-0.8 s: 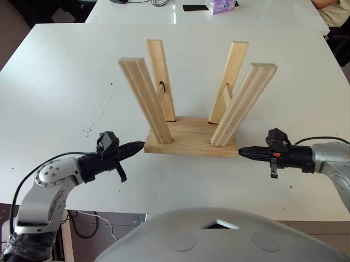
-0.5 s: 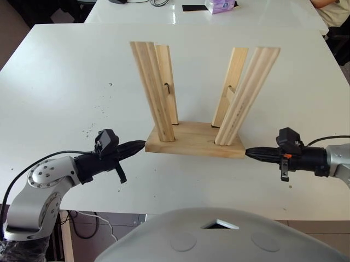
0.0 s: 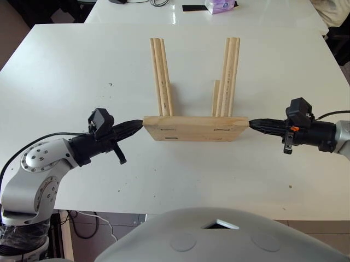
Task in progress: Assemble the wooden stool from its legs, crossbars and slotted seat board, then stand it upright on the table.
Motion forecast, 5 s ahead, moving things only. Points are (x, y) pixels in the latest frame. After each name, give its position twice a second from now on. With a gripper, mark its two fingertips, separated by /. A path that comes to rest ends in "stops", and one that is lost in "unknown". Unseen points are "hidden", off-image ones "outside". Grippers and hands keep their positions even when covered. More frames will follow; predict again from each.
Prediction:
wooden stool: (195, 96) (196, 93) (196, 93) (196, 93) (196, 93) (197, 92) (200, 89) (202, 83) (200, 71) (197, 59) (196, 52)
left gripper: (143, 121)/(143, 124) (145, 120)/(145, 123) (143, 132)/(145, 140) (144, 132)/(149, 147) (153, 122)/(159, 140) (157, 124)/(162, 135) (155, 121)/(159, 131) (152, 112)/(155, 121) (149, 88)/(150, 90) (147, 64)/(146, 59) (145, 50)/(143, 41)
right gripper: (249, 122)/(249, 125) (246, 125)/(245, 127) (242, 128)/(241, 135) (241, 129)/(236, 143) (233, 122)/(225, 141) (229, 125)/(223, 137) (237, 121)/(231, 132) (244, 112)/(240, 121) (245, 86)/(243, 88) (245, 60)/(245, 54) (245, 44)/(247, 34)

